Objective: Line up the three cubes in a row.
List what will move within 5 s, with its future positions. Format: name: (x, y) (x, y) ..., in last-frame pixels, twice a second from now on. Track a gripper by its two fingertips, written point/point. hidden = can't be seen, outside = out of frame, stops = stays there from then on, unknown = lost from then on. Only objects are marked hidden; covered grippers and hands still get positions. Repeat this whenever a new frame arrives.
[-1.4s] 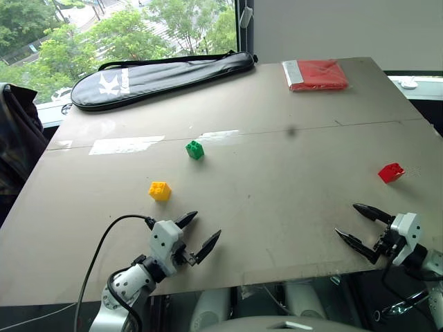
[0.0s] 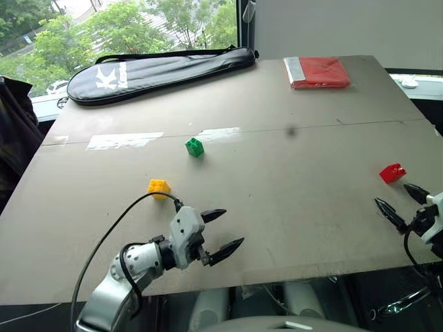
red cube block: (392, 173) (395, 173) (359, 171) (317, 176) (309, 178) stops
green cube block: (194, 147) (194, 147) (194, 147) (194, 147) (194, 147) (194, 147) (194, 147) (194, 147) (199, 148) (237, 164) (258, 175)
left gripper: (226, 210)/(244, 238) (249, 188)/(264, 221) (249, 189)/(264, 223) (236, 187)/(248, 219) (232, 178)/(243, 210) (198, 148)/(221, 166) (182, 134)/(207, 145) (188, 138)/(209, 151) (195, 143)/(211, 153) (235, 157)/(248, 174) (257, 167)/(268, 186)
right gripper: (404, 184)/(374, 199) (405, 169)/(379, 175) (365, 164)/(346, 168) (323, 170)/(306, 172) (317, 174)/(288, 177) (318, 159)/(288, 174) (300, 170)/(278, 194) (300, 174)/(278, 200) (300, 176)/(279, 202) (310, 176)/(290, 201) (323, 183)/(302, 207)

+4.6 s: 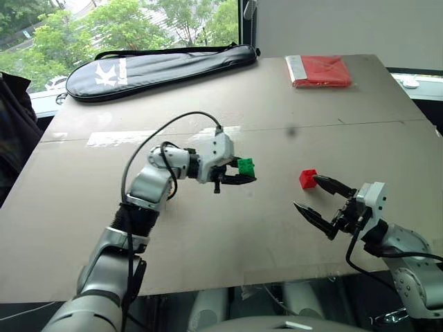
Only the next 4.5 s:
green cube block: (246, 168) (262, 176) (274, 183) stops
yellow cube block: hidden hidden (159, 189) (159, 189) (159, 189) (159, 188) (172, 187) (234, 188) (247, 184) (246, 185)
left gripper: (244, 160)/(257, 179) (260, 169)/(270, 187) (276, 173)/(282, 198) (226, 176)/(242, 196) (167, 180)/(194, 190) (146, 185)/(174, 191) (168, 185)/(183, 189) (233, 185)/(241, 196) (245, 179)/(251, 193) (250, 172)/(253, 198)
right gripper: (313, 176)/(293, 201) (326, 184)/(305, 208) (336, 190)/(315, 214) (324, 190)/(308, 218) (310, 191)/(300, 223) (302, 189)/(294, 224) (305, 190)/(295, 226) (311, 192)/(301, 226) (317, 194)/(303, 225) (318, 193)/(303, 225)

